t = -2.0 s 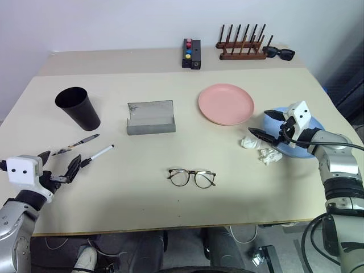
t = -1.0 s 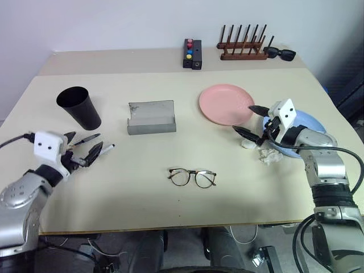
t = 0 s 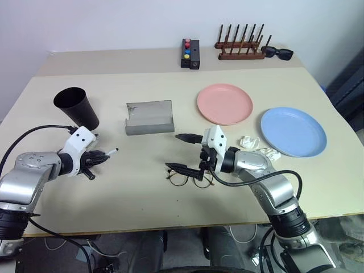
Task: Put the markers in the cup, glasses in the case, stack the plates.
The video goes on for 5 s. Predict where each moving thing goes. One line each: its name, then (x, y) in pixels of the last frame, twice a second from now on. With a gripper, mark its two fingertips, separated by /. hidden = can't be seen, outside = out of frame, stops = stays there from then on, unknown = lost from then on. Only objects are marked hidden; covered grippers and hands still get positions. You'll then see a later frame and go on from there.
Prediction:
white marker with black cap: (101, 158) (90, 104) (41, 56) (59, 70) (68, 81) hidden hidden hidden hidden hidden hidden
dark grey pen: (76, 145) (76, 145) (76, 145) (76, 145) (76, 145) (73, 146) (69, 148) stops
black cup: (78, 108) (78, 108) (78, 108) (78, 108) (78, 108) (75, 109) (70, 114) (64, 133) (62, 127) (64, 118) (64, 105)
left gripper: (105, 153)/(109, 156) (86, 98)/(92, 101) (37, 51)/(42, 50) (53, 64)/(60, 62) (52, 69)/(65, 67) (50, 69)/(76, 72) (52, 77)/(83, 89) (61, 125)/(86, 148) (64, 117)/(90, 137) (63, 105)/(88, 123) (60, 87)/(85, 103)
right gripper: (175, 136)/(165, 164) (173, 133)/(161, 159) (160, 117)/(146, 144) (160, 113)/(144, 139) (160, 112)/(144, 137) stops

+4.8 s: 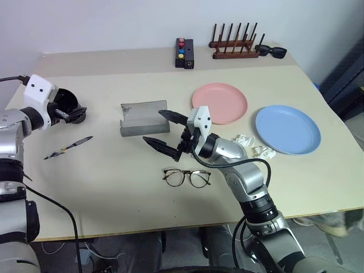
dark grey pen: (69, 148) (69, 148) (69, 148) (69, 148) (69, 148) (71, 152) (71, 109) (59, 73) (39, 63) hidden hidden
left gripper: (61, 93)/(86, 109) (58, 79)/(83, 95) (56, 69)/(82, 85) (72, 104)/(89, 124) (75, 130)/(87, 151) (77, 144)/(84, 154) (73, 101)/(78, 105) (57, 67)/(62, 68) (36, 60)/(42, 59) (30, 64)/(43, 62) (32, 73)/(55, 71)
right gripper: (158, 111)/(142, 137) (158, 111)/(143, 137) (158, 111)/(143, 136) (158, 110)/(143, 136) (158, 118)/(146, 145) (158, 122)/(147, 150) (158, 123)/(146, 151) (156, 120)/(144, 149) (154, 114)/(141, 142) stops

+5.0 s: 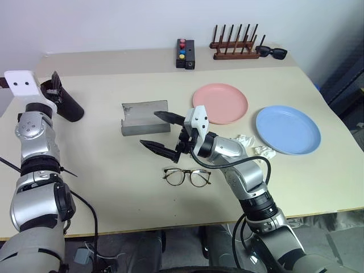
black cup: (61, 100) (61, 100) (62, 100) (62, 100) (62, 100) (62, 100) (62, 100) (64, 100) (68, 99) stops
grey glasses case: (145, 119) (145, 119) (145, 119) (145, 119) (143, 119) (146, 130) (149, 140) (152, 144) (154, 144) stops
left gripper: (32, 73)/(55, 71) (64, 64)/(88, 73) (102, 82)/(121, 100) (139, 124)/(146, 143) (138, 129)/(143, 135) (142, 137)/(145, 149) (145, 146)/(147, 163) (150, 146)/(152, 167) (169, 148)/(169, 172) (194, 162)/(189, 184) (198, 172)/(193, 189)
right gripper: (154, 112)/(139, 140) (154, 112)/(140, 140) (155, 112)/(141, 139) (159, 111)/(144, 137) (162, 111)/(146, 136) (169, 118)/(156, 144) (176, 126)/(165, 152) (191, 137)/(184, 165) (208, 149)/(202, 177) (217, 154)/(209, 181) (221, 154)/(212, 180)

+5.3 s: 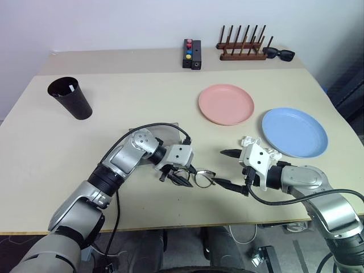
grey glasses case: (156, 144) (156, 144) (156, 144) (156, 144) (156, 144) (156, 144) (156, 144) (156, 146) (157, 154) stops
round-framed eyeglasses: (192, 178) (193, 175) (185, 152) (148, 134) (154, 146) (155, 149) (155, 151) (155, 151) (156, 154) hidden hidden
left gripper: (197, 173)/(193, 187) (197, 173)/(196, 179) (188, 152)/(187, 156) (154, 131)/(154, 135) (160, 146)/(160, 150) (154, 130)/(154, 134) (143, 100)/(144, 103) (145, 123)/(146, 126) (150, 140)/(150, 143) (162, 138)/(163, 140) (171, 134)/(172, 136)
right gripper: (220, 152)/(210, 178) (219, 151)/(210, 177) (226, 148)/(217, 175) (210, 151)/(202, 179) (204, 152)/(197, 179) (203, 147)/(194, 174) (201, 139)/(191, 165) (194, 130)/(181, 155) (193, 130)/(179, 155) (205, 122)/(191, 145) (218, 111)/(206, 131)

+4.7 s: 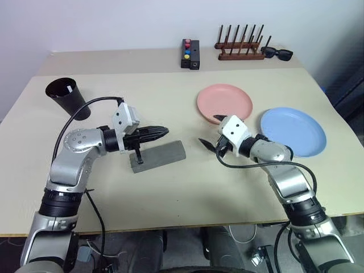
pink plate: (225, 105) (225, 105) (258, 111) (290, 117) (308, 122) (303, 126) (297, 130) stops
crumpled white tissue: hidden hidden hidden hidden (250, 142) (251, 142) (251, 142) (253, 135) (286, 132) (297, 136) (295, 139)
left gripper: (168, 129)/(169, 131) (173, 137)/(174, 139) (178, 138)/(179, 140) (183, 139)/(184, 142) (185, 140)/(187, 142) (185, 140)/(187, 142) (185, 140)/(187, 143) (187, 140)/(188, 142) (191, 141)/(192, 143) stops
right gripper: (213, 116)/(198, 138) (221, 107)/(211, 126) (249, 118)/(241, 132) (276, 129)/(270, 137) (288, 135)/(283, 142) (272, 134)/(264, 146) (255, 133)/(245, 149) (251, 132)/(247, 138) (285, 120)/(272, 133) (284, 132)/(270, 150) (268, 148)/(262, 158)

